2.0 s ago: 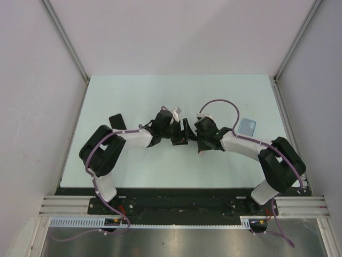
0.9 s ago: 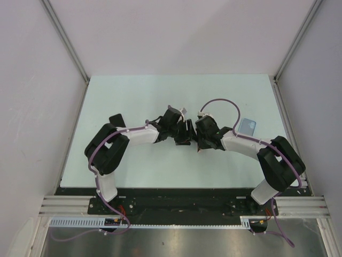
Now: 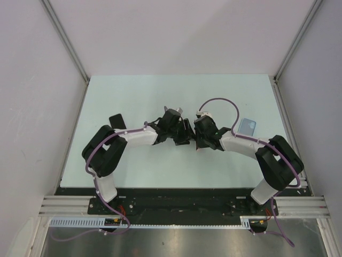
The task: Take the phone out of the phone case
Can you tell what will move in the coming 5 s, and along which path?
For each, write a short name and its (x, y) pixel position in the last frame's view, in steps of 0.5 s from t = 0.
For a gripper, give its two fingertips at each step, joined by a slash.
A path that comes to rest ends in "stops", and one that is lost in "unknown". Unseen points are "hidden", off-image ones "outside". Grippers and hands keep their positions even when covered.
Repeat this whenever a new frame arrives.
black phone in pink case: (197, 136) (192, 134) (189, 134) (190, 137) (191, 140) stops
robot's left gripper: (189, 141)/(197, 138) (187, 137)/(192, 135) (189, 137)/(189, 136) (175, 127)/(178, 125) (184, 131)/(187, 130) (187, 133)/(190, 131) (186, 137)/(188, 136) stops
robot's right gripper: (198, 144)/(199, 144) (193, 141)/(194, 141) (191, 143)/(193, 143) (193, 149)/(194, 148) stops

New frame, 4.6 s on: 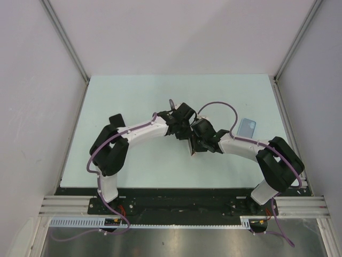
robot's left gripper: (189, 138)/(191, 138) (187, 138)/(189, 138) (188, 138)/(189, 137) (186, 137)/(187, 137) (187, 137)/(187, 137) (183, 137)/(184, 137) (182, 137)/(183, 137) (180, 140)/(182, 139) (181, 141)/(183, 141) stops

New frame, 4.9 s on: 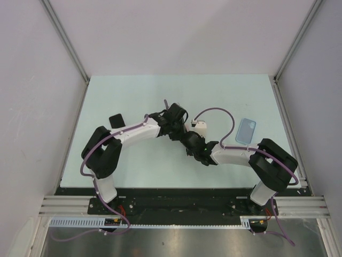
black phone in pink case: (187, 139) (187, 139) (187, 140) (188, 140) (189, 141) (191, 142) (194, 144) (196, 145) (195, 144) (193, 144) (193, 147)
robot's left gripper: (182, 141)/(185, 141) (181, 142)/(186, 141) (181, 143)/(186, 141) (182, 143)/(187, 142) (184, 143)/(188, 142) (187, 145)/(191, 145) (191, 145)/(194, 144) (192, 146)/(193, 145) (191, 145)/(192, 144) (191, 144)/(192, 144) (187, 143)/(189, 143)
robot's right gripper: (190, 147)/(192, 147) (191, 147)/(192, 147) (191, 147)/(192, 147) (191, 147)/(193, 147) (192, 148)/(193, 148) (196, 149)/(198, 149) (199, 151)/(200, 151) (198, 152)/(205, 151) (196, 152)/(207, 150) (195, 150)/(196, 150) (190, 149)/(191, 149)

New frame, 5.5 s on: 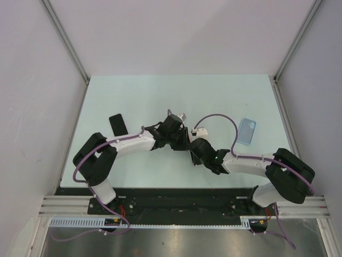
black phone in pink case: (192, 149) (194, 149) (195, 148) (195, 147) (197, 147) (199, 146) (200, 146) (200, 146) (200, 146) (198, 148) (196, 147)
robot's left gripper: (187, 150)/(191, 150) (185, 154)/(193, 153) (192, 155)/(196, 153) (192, 156)/(196, 154) (195, 153)/(197, 152) (196, 149)/(199, 148) (196, 147)/(198, 146) (193, 147)/(200, 146) (189, 148)/(200, 147) (188, 151)/(198, 149) (187, 150)/(197, 149)
robot's right gripper: (195, 155)/(196, 154) (199, 154)/(200, 154) (201, 153)/(202, 153) (201, 153)/(202, 153) (202, 152)/(203, 152) (202, 150)/(203, 150) (201, 149)/(202, 149) (201, 149)/(202, 149) (201, 149)/(202, 149) (199, 152)/(208, 152) (198, 153)/(204, 153)

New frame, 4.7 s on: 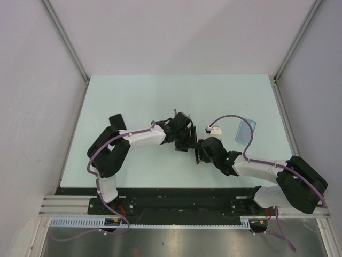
black phone in pink case: (198, 148) (195, 146) (193, 146) (191, 149) (191, 148) (196, 138) (198, 131) (196, 130) stops
robot's left gripper: (187, 151)/(198, 150) (186, 149)/(196, 147) (185, 146)/(195, 146) (185, 149)/(195, 149) (180, 142)/(195, 141) (178, 135)/(192, 135) (177, 148)/(182, 140) (185, 137)/(187, 131) (190, 140)/(191, 135) (191, 139)/(192, 135) (192, 137)/(193, 136)
robot's right gripper: (199, 153)/(209, 152) (196, 152)/(201, 152) (194, 150)/(194, 150) (192, 154)/(192, 155) (188, 147)/(189, 147) (199, 145)/(200, 145) (195, 129)/(195, 129) (190, 131)/(190, 132) stops

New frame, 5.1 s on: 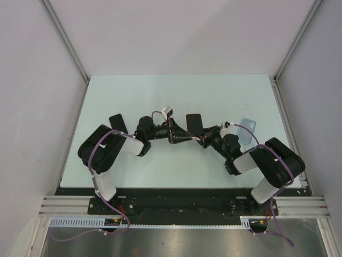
black phone in pink case: (195, 127) (194, 126) (194, 125) (192, 122) (190, 118) (189, 118) (189, 121) (189, 120) (193, 131) (197, 146) (194, 149)
robot's left gripper: (193, 136)/(193, 136) (193, 134)/(193, 134) (192, 133)/(192, 132) (191, 131)/(191, 131) (189, 127)/(189, 126) (186, 126)/(186, 126) (187, 132)/(187, 132) (183, 119)/(183, 119) (178, 132)/(178, 132) (178, 143)/(179, 143) (179, 145)/(186, 144)
robot's right gripper: (190, 129)/(190, 129) (190, 126)/(190, 127) (189, 125)/(189, 126) (188, 124)/(188, 125) (185, 118)/(185, 119) (183, 117)/(183, 118) (184, 121)/(184, 122) (186, 122)/(186, 123) (195, 137)/(196, 137) (201, 149)/(202, 149) (195, 154)/(199, 152)

